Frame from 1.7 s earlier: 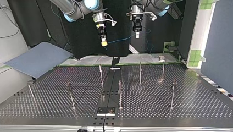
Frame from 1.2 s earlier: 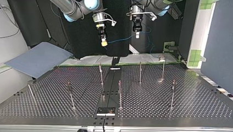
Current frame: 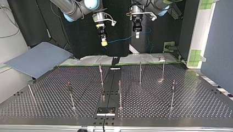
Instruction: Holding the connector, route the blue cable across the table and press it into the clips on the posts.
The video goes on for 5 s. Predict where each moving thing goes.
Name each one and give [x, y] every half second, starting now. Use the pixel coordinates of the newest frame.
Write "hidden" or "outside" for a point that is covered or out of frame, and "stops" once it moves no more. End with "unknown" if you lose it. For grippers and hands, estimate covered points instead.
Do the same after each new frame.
blue cable with connector: [138, 35] [139, 34] [142, 33] [142, 34] [145, 42] [153, 48] [158, 53] [162, 59] [169, 69] [171, 72] [172, 76]
robot's left gripper: [137, 38] [138, 37] [139, 36] [139, 37] [147, 46] [161, 51] [169, 58] [173, 63] [182, 74] [184, 79] [185, 83]
robot's right gripper: [105, 43] [107, 43] [110, 39] [111, 40] [116, 50] [122, 56] [128, 61] [133, 66] [136, 72] [142, 78] [143, 82]

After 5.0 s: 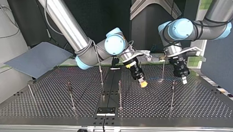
blue cable with connector: [172, 76] [173, 79] [174, 82] [174, 84] [172, 85] stops
robot's left gripper: [185, 83] [188, 89] [190, 94] [190, 93] [187, 88] [183, 82] [182, 73] [180, 69] [170, 75] [167, 79] [166, 86]
robot's right gripper: [143, 82] [142, 83] [140, 86] [139, 87] [137, 88] [136, 88] stops

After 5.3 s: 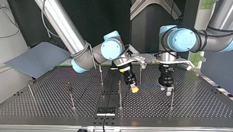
blue cable with connector: [172, 84] [172, 84] [171, 83] [169, 79] [166, 75] [164, 72] [162, 72] [162, 72] [161, 73] [160, 74] [159, 75]
robot's left gripper: [166, 92] [165, 92] [167, 90] [163, 78] [157, 68] [154, 66] [152, 64] [150, 64] [150, 68] [150, 72] [151, 77]
robot's right gripper: [135, 87] [134, 87] [134, 87] [134, 82] [131, 74] [129, 68] [129, 66] [129, 64] [126, 65] [123, 68] [120, 71]

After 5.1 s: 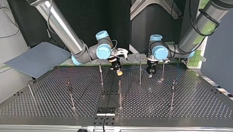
blue cable with connector: [158, 75] [158, 75] [157, 73] [156, 72] [155, 70] [154, 71] stops
robot's left gripper: [151, 77] [150, 74] [152, 70] [148, 65] [139, 63] [136, 64] [130, 66] [131, 69] [130, 74] stops
robot's right gripper: [120, 71] [119, 71] [117, 72] [116, 73] [115, 73] [114, 74] stops

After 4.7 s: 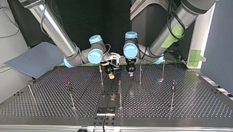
blue cable with connector: [154, 71] [153, 71] [151, 69] [150, 68] [148, 69] [147, 70] [147, 72] [144, 78] [143, 79] stops
robot's left gripper: [131, 75] [131, 74] [132, 70] [131, 73] [132, 78] [128, 82] [130, 86] [135, 95] [137, 99] [136, 94] [134, 88]
robot's right gripper: [112, 74] [112, 74] [109, 78] [106, 75] [98, 78] [99, 78] [98, 81] [94, 86] [88, 89] [86, 90] [85, 90]

